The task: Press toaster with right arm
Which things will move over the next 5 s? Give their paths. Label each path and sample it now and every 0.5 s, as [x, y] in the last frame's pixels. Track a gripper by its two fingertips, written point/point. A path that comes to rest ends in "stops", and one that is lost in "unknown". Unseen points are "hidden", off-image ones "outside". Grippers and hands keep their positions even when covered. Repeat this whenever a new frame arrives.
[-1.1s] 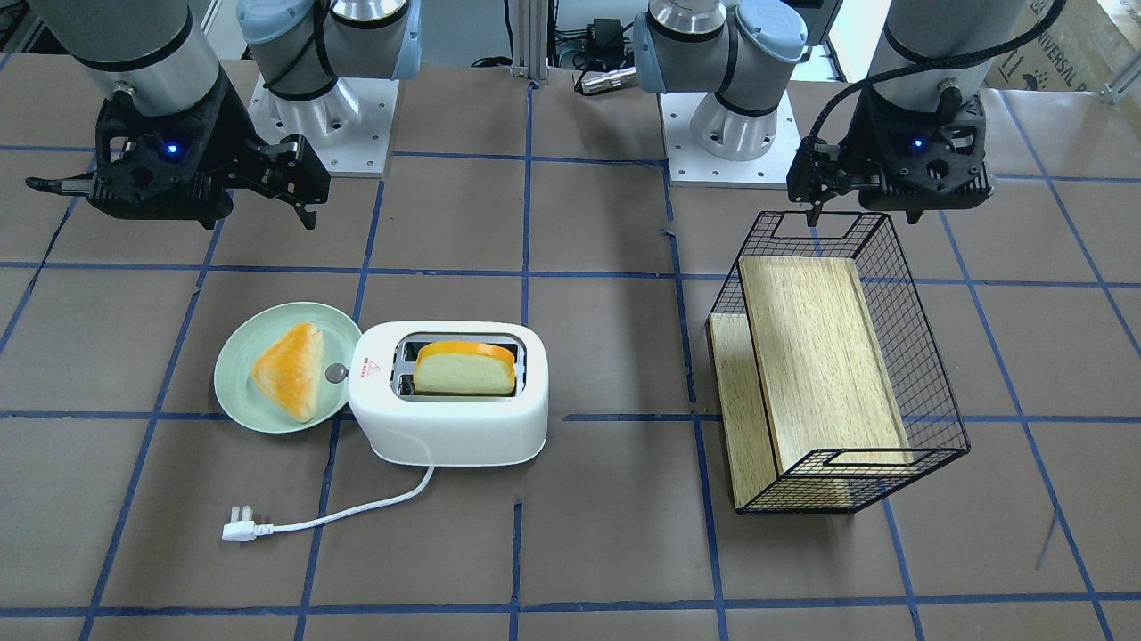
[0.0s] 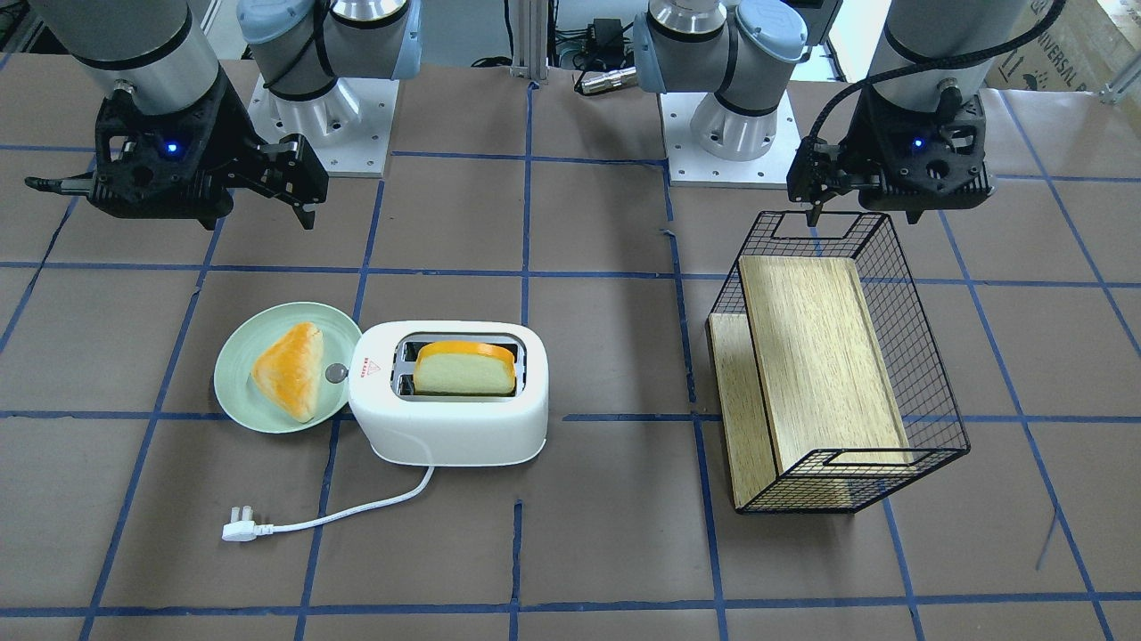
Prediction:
left gripper: [308, 228]/[210, 228] [305, 258]/[239, 258] [302, 289]/[268, 288] [301, 317]/[294, 316] [312, 332]/[304, 331] [322, 347]/[315, 347] [331, 361]/[324, 361] [335, 371]/[328, 371] [339, 382]/[332, 382] [344, 390]/[337, 390] [346, 395]/[339, 395]

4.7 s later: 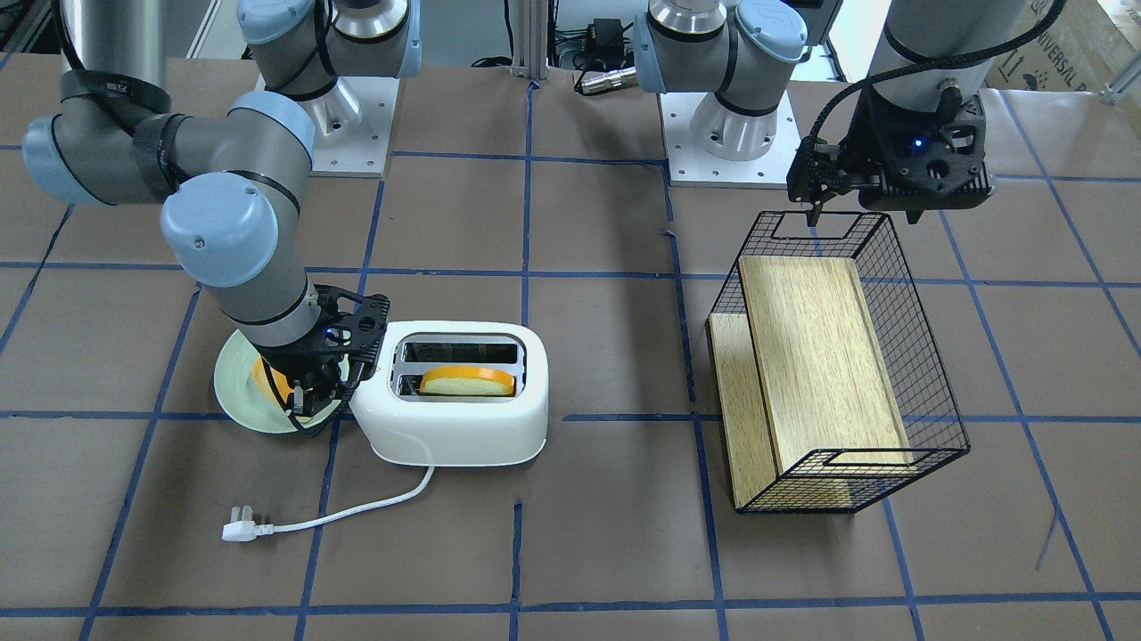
left gripper: [346, 394]/[339, 394] [347, 395]/[340, 395] [348, 397]/[340, 397] [324, 369]/[317, 368] [300, 341]/[293, 340] [281, 314]/[272, 312] [285, 292]/[268, 292] [290, 269]/[264, 272] [299, 256]/[251, 259] [310, 248]/[233, 250] [317, 242]/[219, 244]

